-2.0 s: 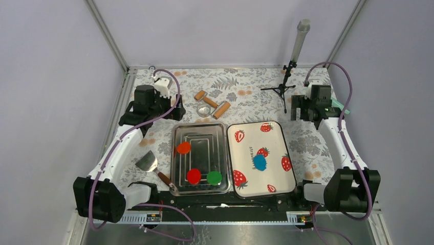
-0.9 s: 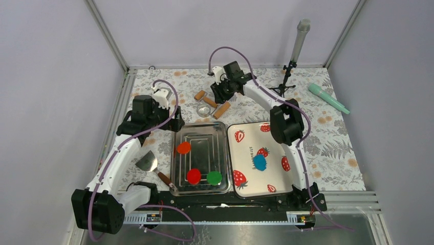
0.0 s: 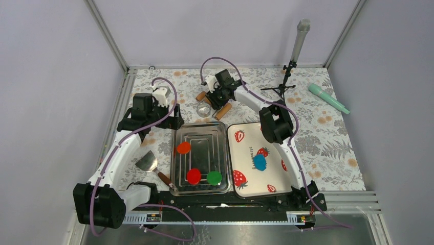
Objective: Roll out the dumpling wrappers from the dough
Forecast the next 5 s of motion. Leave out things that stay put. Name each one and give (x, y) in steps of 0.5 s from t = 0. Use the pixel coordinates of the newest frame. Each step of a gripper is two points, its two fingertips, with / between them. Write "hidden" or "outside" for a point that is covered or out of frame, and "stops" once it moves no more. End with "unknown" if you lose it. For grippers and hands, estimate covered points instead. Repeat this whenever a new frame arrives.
wooden dough roller: (214, 105) (218, 96) (228, 73) (230, 72) (230, 74) (228, 85) (224, 108) (220, 120) (217, 124) (218, 122) (226, 122)
robot's left gripper: (166, 118)/(183, 121) (170, 112)/(186, 113) (198, 89)/(212, 92) (213, 84)/(221, 85) (219, 85)/(222, 84) (222, 86)/(222, 86) (213, 107)/(213, 108) (209, 114)/(210, 114) (211, 113)/(211, 113) (208, 109)/(210, 115) (220, 107)/(222, 121)
robot's right gripper: (214, 109)/(217, 104) (216, 104)/(217, 102) (225, 75)/(229, 75) (227, 78)/(230, 78) (227, 77)/(230, 77) (226, 78)/(230, 78) (251, 76)/(257, 69) (241, 111)/(240, 102) (234, 126)/(234, 118) (230, 123)/(231, 121) (232, 118)/(233, 117)

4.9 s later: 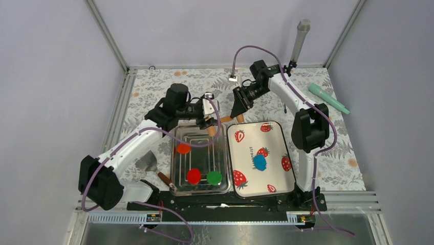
wooden dough roller: (224, 122) (229, 121) (231, 123) (238, 128) (256, 137) (267, 144) (274, 145) (277, 146) (277, 137) stops
robot's left gripper: (218, 107)/(220, 121) (223, 112)/(224, 126) (228, 119)/(228, 122) (237, 128)/(238, 132) (258, 137)/(259, 141) (264, 143)/(265, 147) (274, 143)/(275, 148) (248, 126)/(255, 139) (227, 128)/(237, 133) (231, 123)/(237, 128) (229, 124)/(231, 126)
robot's right gripper: (231, 117)/(232, 115) (236, 115)/(238, 116) (237, 115)/(239, 116) (245, 120)/(250, 122) (257, 133)/(263, 133) (264, 138)/(268, 139) (272, 140)/(276, 139) (276, 138)/(280, 137) (277, 132)/(281, 131) stops

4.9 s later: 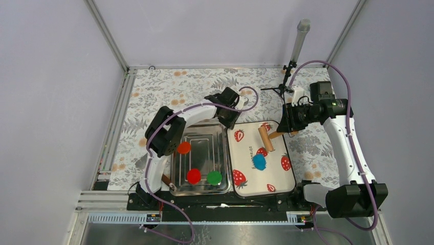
wooden dough roller: (277, 136) (273, 138) (267, 139) (267, 139) (262, 139) (256, 135) (262, 135) (264, 137) (266, 137) (271, 136) (279, 134)
strawberry-print tray: (261, 158) (255, 142) (255, 142) (255, 142) (255, 142) (255, 142) (255, 142) (255, 142) (256, 141) (262, 139) (271, 136)
blue dough: (260, 162) (253, 145) (253, 145) (253, 145) (253, 145) (253, 145) (253, 145) (253, 145) (254, 144) (260, 142) (270, 139)
robot's left gripper: (230, 126)/(232, 127) (223, 112)/(227, 114) (235, 112)/(242, 121) (219, 128)/(227, 130) (222, 134)/(228, 135) (221, 134)/(228, 135) (220, 130)/(229, 133) (254, 131)/(258, 141) (261, 138)/(261, 140) (269, 136)/(270, 138) (278, 134)/(279, 136)
robot's right gripper: (277, 130)/(282, 129) (275, 132)/(279, 132) (269, 133)/(273, 134) (269, 133)/(273, 134) (264, 134)/(268, 135) (256, 134)/(259, 134) (263, 127)/(267, 127) (263, 132)/(267, 132) (265, 132)/(269, 133) (272, 130)/(276, 131) (280, 128)/(285, 128)

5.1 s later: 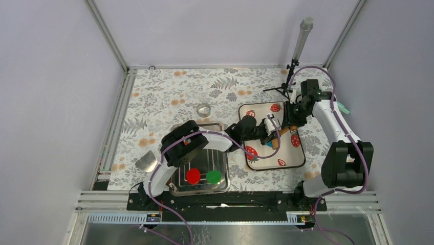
wooden dough roller: (281, 134) (290, 133) (290, 133) (290, 133) (291, 133) (292, 133) (299, 133) (309, 133) (302, 130) (281, 126) (269, 133)
strawberry-print tray: (272, 136) (281, 136) (281, 136) (281, 136) (281, 136) (281, 135) (281, 135) (276, 136) (256, 138) stops
blue dough: (271, 139) (280, 139) (280, 139) (280, 139) (280, 139) (280, 139) (280, 139) (276, 139) (257, 141) stops
robot's left gripper: (280, 133)/(281, 136) (289, 133)/(290, 137) (255, 128)/(262, 135) (246, 137)/(252, 138) (251, 137)/(252, 136) (250, 136)/(251, 136) (250, 136)/(251, 135) (249, 134)/(250, 134) (224, 135)/(230, 136) (224, 126)/(234, 128) (228, 133)/(230, 133)
robot's right gripper: (282, 128)/(287, 128) (291, 129)/(296, 129) (290, 128)/(295, 128) (290, 128)/(295, 128) (291, 128)/(296, 127) (295, 127)/(300, 128) (298, 128)/(303, 128) (310, 129)/(315, 129) (305, 124)/(310, 124) (284, 120)/(288, 121) (271, 127)/(274, 128)

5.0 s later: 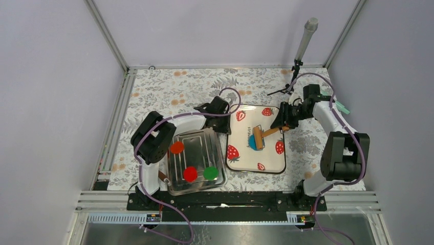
wooden dough roller: (269, 133) (258, 137) (258, 129) (257, 128) (256, 137) (258, 141) (262, 135) (262, 133) (262, 141) (260, 140) (259, 135)
robot's right gripper: (271, 127)/(274, 128) (261, 132)/(264, 133) (256, 122)/(259, 122) (255, 137)/(256, 131) (255, 137)/(255, 131) (258, 148)/(258, 143) (259, 136)/(259, 130) (258, 129)/(258, 123) (257, 145)/(255, 140) (258, 143)/(256, 138) (252, 130)/(251, 124)

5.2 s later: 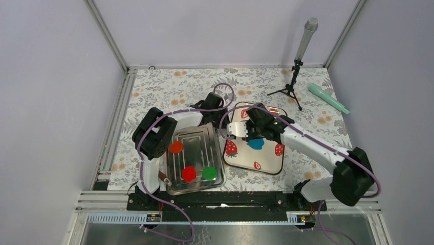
wooden dough roller: (260, 132) (262, 135) (262, 138) (261, 140) (260, 143) (260, 152) (262, 159) (265, 151) (268, 143) (266, 135) (263, 126)
robot's right gripper: (255, 132)/(255, 126) (261, 135)/(261, 129) (260, 144)/(259, 139) (259, 145)/(258, 140) (259, 150)/(258, 145) (260, 156)/(258, 150) (265, 139)/(267, 134) (270, 132)/(273, 132) (271, 136)/(274, 137) (262, 140)/(265, 141) (259, 121)/(262, 119)

